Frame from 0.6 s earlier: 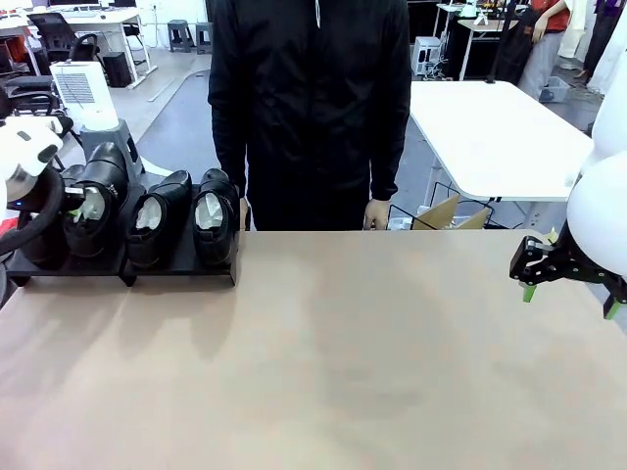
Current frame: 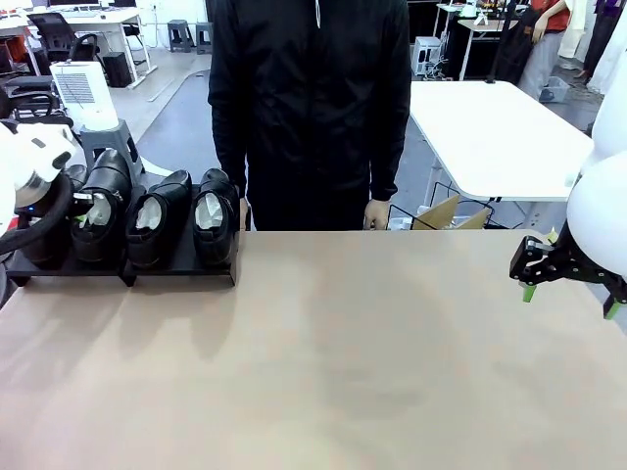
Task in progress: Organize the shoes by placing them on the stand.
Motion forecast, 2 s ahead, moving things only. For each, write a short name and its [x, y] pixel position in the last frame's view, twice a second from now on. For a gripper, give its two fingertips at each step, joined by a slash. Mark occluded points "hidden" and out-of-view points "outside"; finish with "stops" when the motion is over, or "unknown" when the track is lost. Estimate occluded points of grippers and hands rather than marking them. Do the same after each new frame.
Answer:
black leather shoe: [102, 206] [101, 217] stops
robot's left gripper: [80, 217]/[78, 217] [89, 213]/[72, 214] [87, 184]/[44, 183] [84, 171]/[30, 168] [90, 176]/[38, 173]

